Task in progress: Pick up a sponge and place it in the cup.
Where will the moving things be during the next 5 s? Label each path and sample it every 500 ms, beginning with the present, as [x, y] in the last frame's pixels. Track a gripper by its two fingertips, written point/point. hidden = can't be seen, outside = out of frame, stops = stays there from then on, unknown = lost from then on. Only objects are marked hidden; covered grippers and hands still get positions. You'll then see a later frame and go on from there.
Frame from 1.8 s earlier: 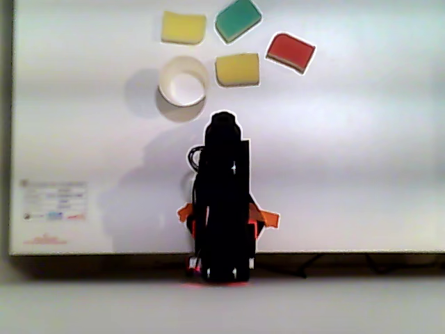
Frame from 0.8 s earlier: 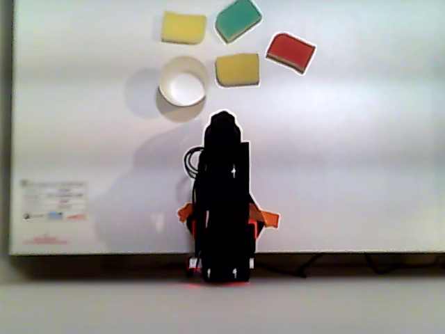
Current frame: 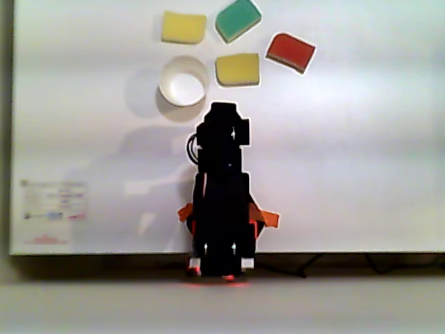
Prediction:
black robot gripper: [220, 123]/[227, 123] [234, 112]/[244, 113] [247, 98]/[264, 102] [243, 82]/[267, 88] [233, 69]/[259, 73] [227, 65]/[252, 68] [227, 66]/[247, 68] [225, 60]/[242, 62] [224, 55]/[237, 56] [214, 59]/[227, 59] [204, 66]/[217, 65]

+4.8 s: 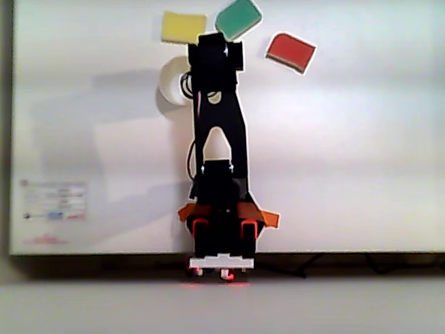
black robot gripper: [208, 63]/[220, 63] [199, 70]/[211, 68] [189, 78]/[201, 75] [184, 81]/[199, 77] [179, 80]/[204, 74] [176, 76]/[202, 70] [191, 65]/[216, 62] [214, 87]/[231, 87] [221, 117]/[230, 117] [221, 117]/[226, 117] [225, 115]/[230, 115]

